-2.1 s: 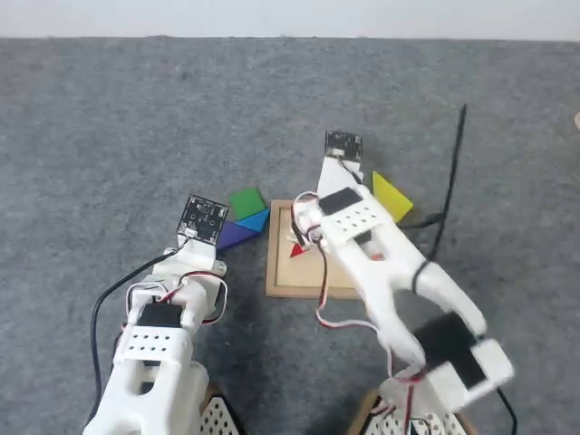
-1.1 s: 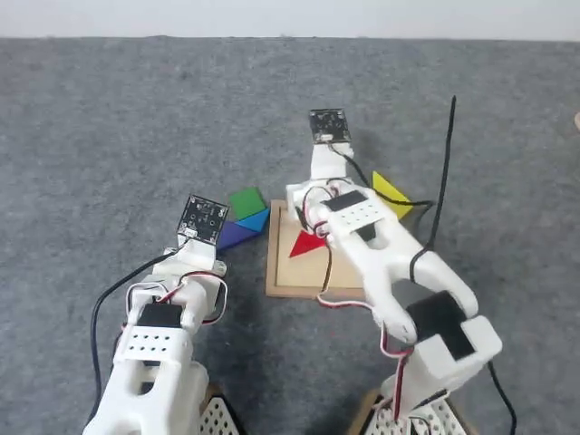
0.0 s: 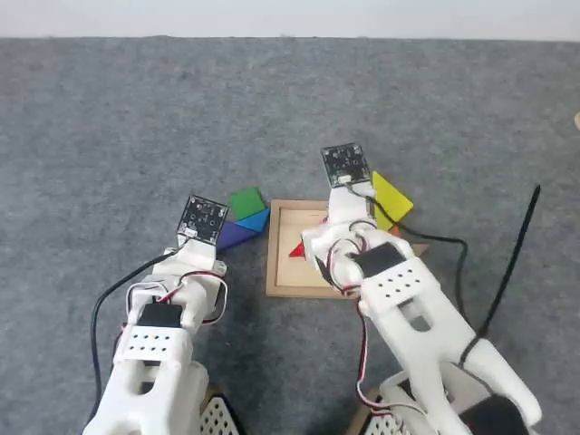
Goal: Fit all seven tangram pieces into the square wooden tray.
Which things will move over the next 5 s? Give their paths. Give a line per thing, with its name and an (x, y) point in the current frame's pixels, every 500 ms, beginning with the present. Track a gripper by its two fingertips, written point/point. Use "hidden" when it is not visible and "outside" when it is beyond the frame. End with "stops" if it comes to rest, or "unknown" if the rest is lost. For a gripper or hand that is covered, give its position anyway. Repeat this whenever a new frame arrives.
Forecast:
red triangle: (324, 235) (326, 234) (324, 225) (323, 221) (324, 221) (325, 224) (326, 229) (325, 230) (323, 229) (323, 228) (323, 234)
right gripper: (339, 241)/(354, 238) (338, 251)/(349, 248) (329, 241)/(340, 238) (317, 221)/(328, 218) (332, 203)/(342, 202) (353, 209)/(362, 209) (365, 229)/(374, 229) (367, 239)/(376, 239) (352, 235)/(361, 234) (343, 213)/(352, 212) (345, 208)/(354, 208)

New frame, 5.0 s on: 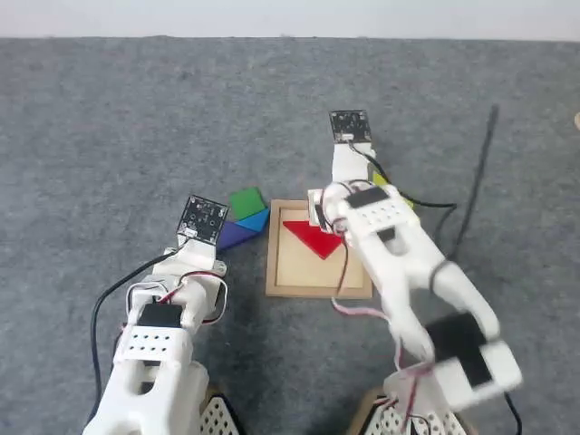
red triangle: (323, 234) (323, 233) (318, 220) (311, 213) (311, 213) (311, 213) (311, 213) (308, 214) (305, 214) stops
square wooden tray: (320, 248) (320, 248) (320, 248) (314, 240) (314, 240) (314, 240) (314, 240) (311, 241) (307, 242) stops
yellow triangle: (388, 205) (388, 205) (388, 205) (388, 205) (388, 205) (388, 206) (389, 207) (388, 211) (386, 214) (386, 218) (389, 221)
green square: (247, 203) (247, 203) (247, 203) (243, 200) (243, 200) (243, 200) (243, 200) (240, 200) (237, 200) stops
right gripper: (345, 208)/(354, 208) (354, 248)/(363, 247) (343, 237)/(352, 236) (358, 211)/(367, 211) (402, 215)/(419, 215) (393, 211)/(415, 211) (384, 207)/(411, 207) (379, 209)/(409, 208) (374, 212)/(407, 209) (372, 215)/(407, 211) (377, 217)/(408, 216)

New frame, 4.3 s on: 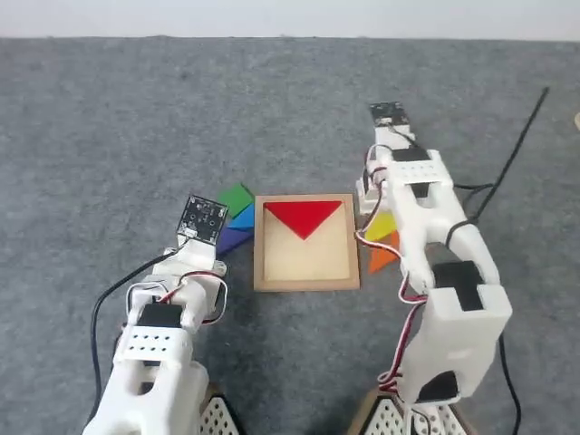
yellow triangle: (385, 217) (388, 220) (390, 223) (392, 226) (386, 226) (387, 226) (387, 228) (386, 230) (386, 230) (386, 224) (387, 220)
orange parallelogram: (385, 251) (386, 254) (387, 257) (388, 259) (387, 259) (388, 260) (388, 261) (388, 262) (388, 265) (389, 270) (390, 273)
right gripper: (371, 214)/(406, 209) (375, 216)/(408, 214) (380, 218)/(409, 219) (383, 220)/(410, 223) (376, 222)/(403, 222) (378, 223)/(405, 223) (378, 225)/(405, 225) stops

